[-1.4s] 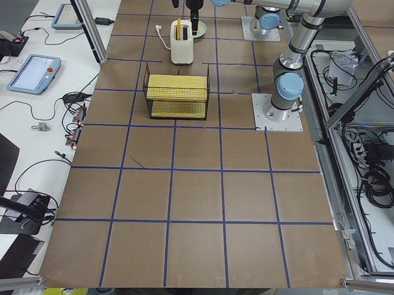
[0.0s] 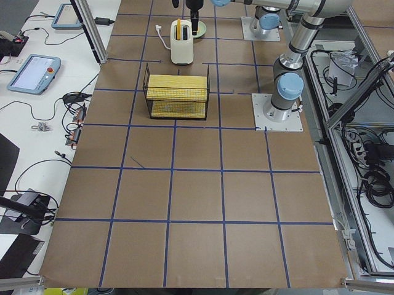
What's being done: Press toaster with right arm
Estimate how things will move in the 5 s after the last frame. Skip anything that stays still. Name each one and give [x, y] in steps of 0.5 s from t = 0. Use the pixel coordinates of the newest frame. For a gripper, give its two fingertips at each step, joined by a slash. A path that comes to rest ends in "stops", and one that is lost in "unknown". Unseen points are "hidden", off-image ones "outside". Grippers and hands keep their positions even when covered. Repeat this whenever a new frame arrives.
left gripper: outside outside [167, 7]/[182, 9] [170, 12]/[181, 13] [174, 17]/[180, 17] [177, 19]/[179, 19] [178, 20]/[180, 20] [180, 22]/[182, 22] [181, 24]/[182, 24] stops

